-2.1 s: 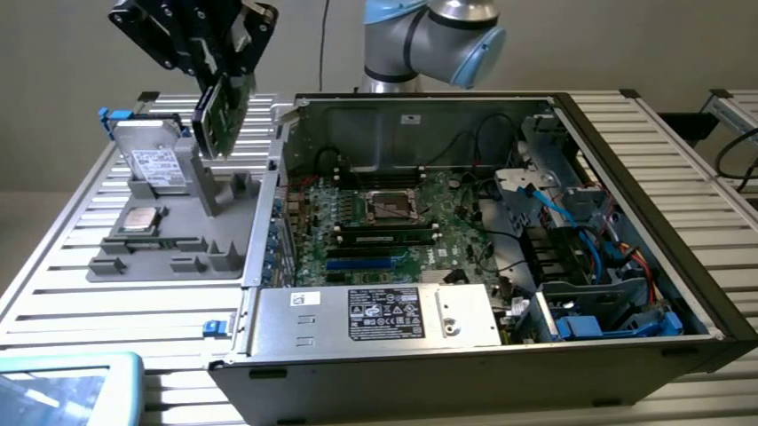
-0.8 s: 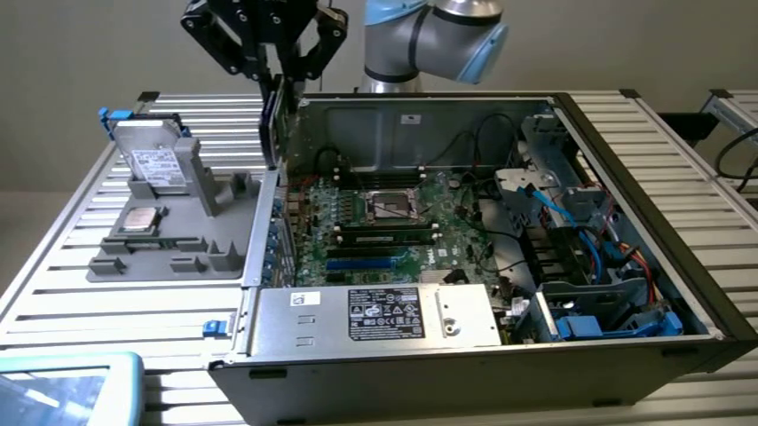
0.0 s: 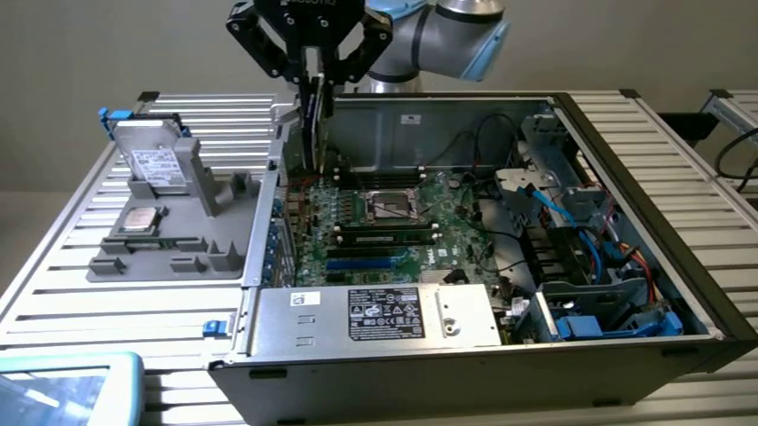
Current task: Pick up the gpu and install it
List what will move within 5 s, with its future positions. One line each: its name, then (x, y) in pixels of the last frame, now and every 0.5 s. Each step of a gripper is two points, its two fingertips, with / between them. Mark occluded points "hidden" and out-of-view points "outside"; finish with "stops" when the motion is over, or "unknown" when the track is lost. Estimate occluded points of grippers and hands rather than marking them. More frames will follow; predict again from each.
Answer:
green and black graphics card: (314, 122) (339, 124) (364, 126) (389, 128) (405, 128) (419, 129) stops
gripper: (328, 109)/(310, 108) (350, 111)/(333, 110) (373, 113)/(356, 112) (396, 116)/(379, 114) (419, 118)/(401, 117) (426, 119)/(408, 118) stops

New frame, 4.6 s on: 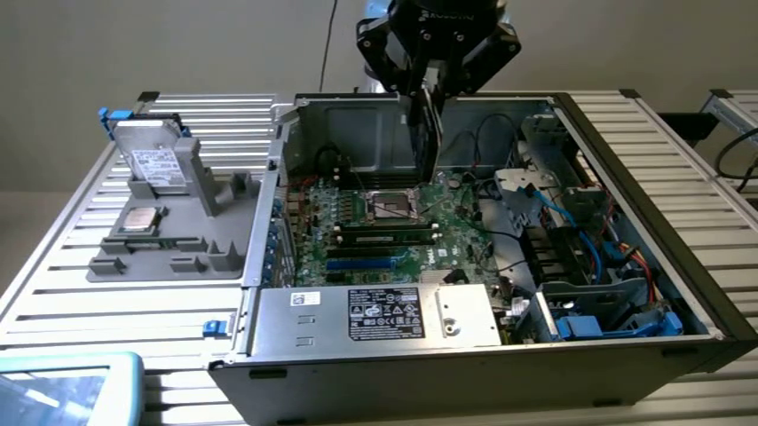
green and black graphics card: (423, 129) (421, 129) (419, 129) (417, 129) (414, 129) (411, 129) (407, 129) (404, 129) (401, 130) stops
gripper: (428, 120)/(411, 120) (427, 122)/(410, 122) (425, 123)/(408, 125) (422, 125)/(406, 128) (419, 127)/(404, 130) (417, 128)/(402, 132) (414, 128)/(400, 133) (412, 129)/(399, 135) (409, 129)/(398, 136) stops

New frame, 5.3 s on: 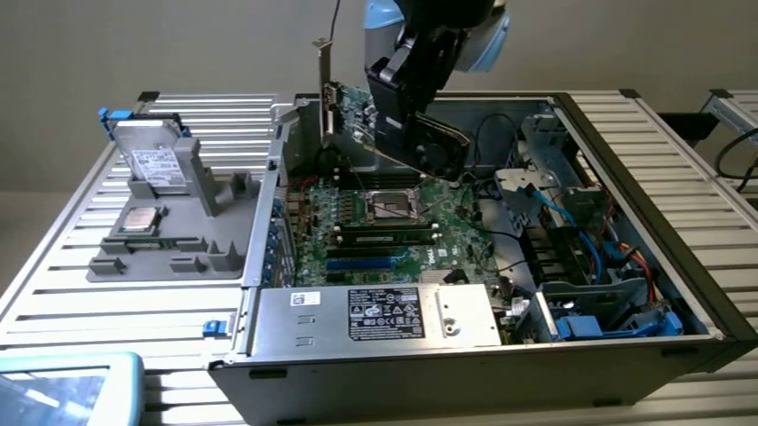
green and black graphics card: (394, 131) (392, 133) (390, 134) (387, 136) (387, 138) (389, 140) (393, 143) (395, 144) (394, 145) (394, 148) (394, 152)
gripper: (404, 132)/(396, 141) (403, 133)/(395, 142) (401, 134)/(396, 144) (400, 136)/(396, 146) (399, 137)/(397, 148) (401, 139)/(400, 150) (408, 140)/(409, 152) (410, 140)/(410, 152) (408, 140)/(409, 151) (407, 142)/(408, 152) (406, 148)/(407, 158)

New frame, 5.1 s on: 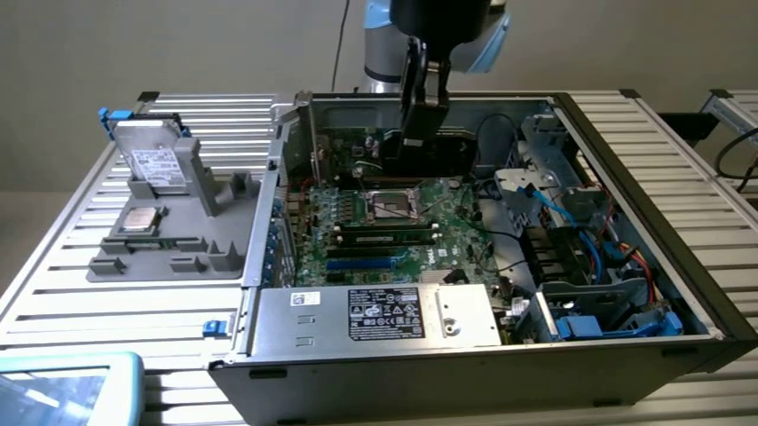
green and black graphics card: (393, 153) (388, 158) (384, 162) (380, 164) (377, 170) (374, 176) (371, 182) (368, 187) (366, 192) (364, 195) (363, 200)
gripper: (406, 149)/(406, 160) (402, 155)/(402, 166) (394, 159)/(394, 169) (391, 161)/(392, 172) (389, 166)/(389, 177) (385, 172)/(386, 182) (384, 178)/(385, 188) (381, 184)/(382, 194) (377, 186)/(378, 197) (376, 192)/(377, 202) (375, 196)/(376, 207)

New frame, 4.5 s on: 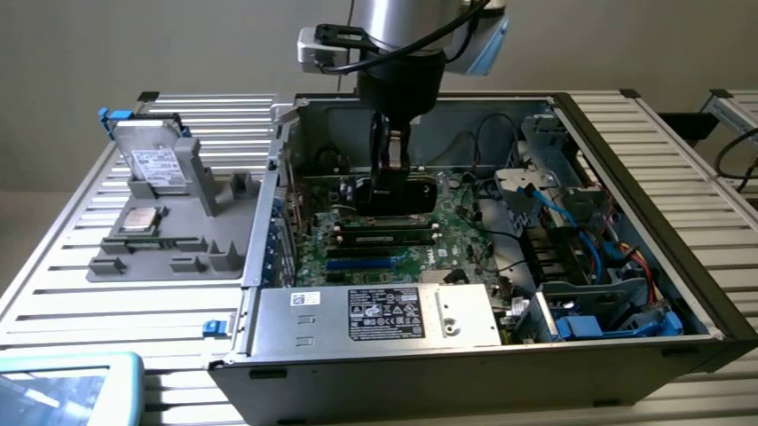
green and black graphics card: (364, 195) (363, 200) (362, 206) (360, 211) (360, 216) (360, 221) (358, 226) (357, 231) (356, 234) stops
gripper: (376, 192)/(377, 202) (375, 196)/(376, 207) (374, 201)/(375, 212) (373, 206)/(375, 217) (373, 212)/(374, 222) (372, 217)/(373, 227) (371, 221)/(372, 232) (370, 226)/(371, 237) (368, 228)/(369, 239) stops

